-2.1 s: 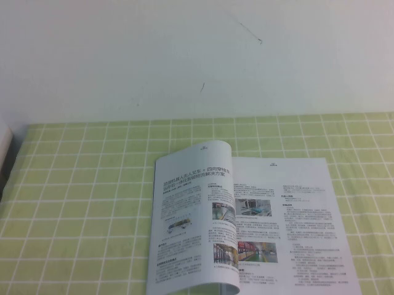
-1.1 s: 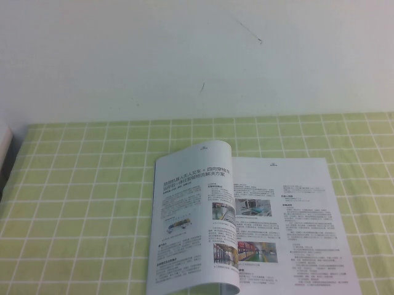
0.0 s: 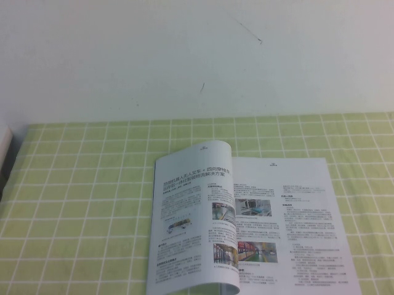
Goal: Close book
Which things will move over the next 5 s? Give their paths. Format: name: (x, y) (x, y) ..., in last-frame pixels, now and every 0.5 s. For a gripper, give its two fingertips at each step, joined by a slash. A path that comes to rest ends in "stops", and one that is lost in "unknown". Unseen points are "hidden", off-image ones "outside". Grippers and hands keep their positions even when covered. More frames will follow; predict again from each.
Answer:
left gripper: outside outside outside outside outside outside (63, 216)/(60, 211) (86, 212)/(83, 207) (105, 209)/(102, 205) (122, 210)/(119, 206) (132, 219)/(129, 215)
right gripper: outside outside outside outside outside outside outside outside outside (326, 204)/(324, 194) (311, 228)/(306, 222)

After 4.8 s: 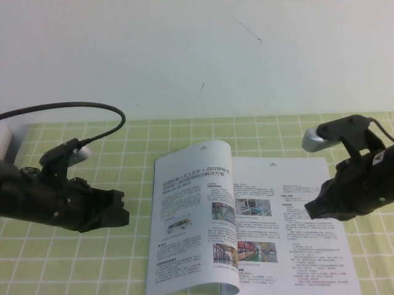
left gripper: (128, 219)/(126, 214) (137, 219)/(134, 215) (134, 216)/(131, 212) (138, 220)/(136, 216) (143, 224)/(140, 220) (146, 228)/(144, 223) (149, 230)/(146, 225) (167, 228)/(164, 223) (183, 218)/(182, 213) (181, 209)/(182, 203) (181, 211)/(181, 205)
right gripper: (311, 214)/(308, 208) (309, 247)/(304, 242) (310, 255)/(307, 250) stops

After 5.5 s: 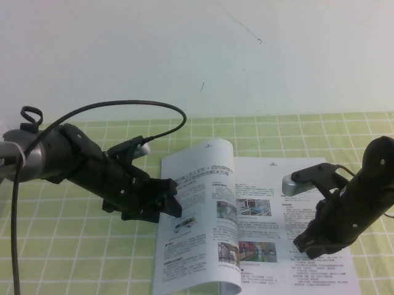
white magazine: (252, 224) (251, 224) (250, 224) (257, 223) (248, 224) (248, 224) (251, 224) (272, 221) (284, 223) (284, 228) (284, 228)
left gripper: (180, 214)/(180, 208) (175, 213)/(175, 207) (171, 212)/(171, 206) (200, 193)/(199, 188) (241, 165)/(238, 160) (158, 200)/(160, 194) (171, 203)/(172, 197) (223, 183)/(222, 178) (261, 148)/(257, 147) (254, 94)/(248, 97) (186, 81)/(182, 83)
right gripper: (310, 256)/(307, 250) (310, 256)/(307, 250) (310, 256)/(307, 250) (310, 256)/(307, 250) (310, 256)/(307, 250) (310, 256)/(307, 250) (310, 256)/(307, 250) (310, 256)/(307, 250) (320, 246)/(316, 240) (336, 232)/(330, 225) outside

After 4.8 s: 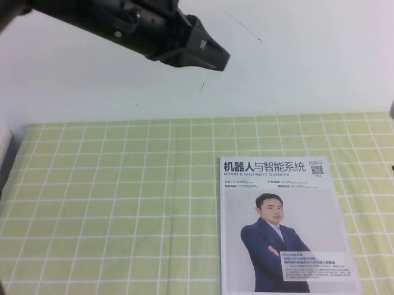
left gripper: (227, 63)/(222, 65) (126, 108)/(122, 109) (60, 166)/(56, 165) (49, 234)/(45, 227) outside outside outside outside outside outside outside

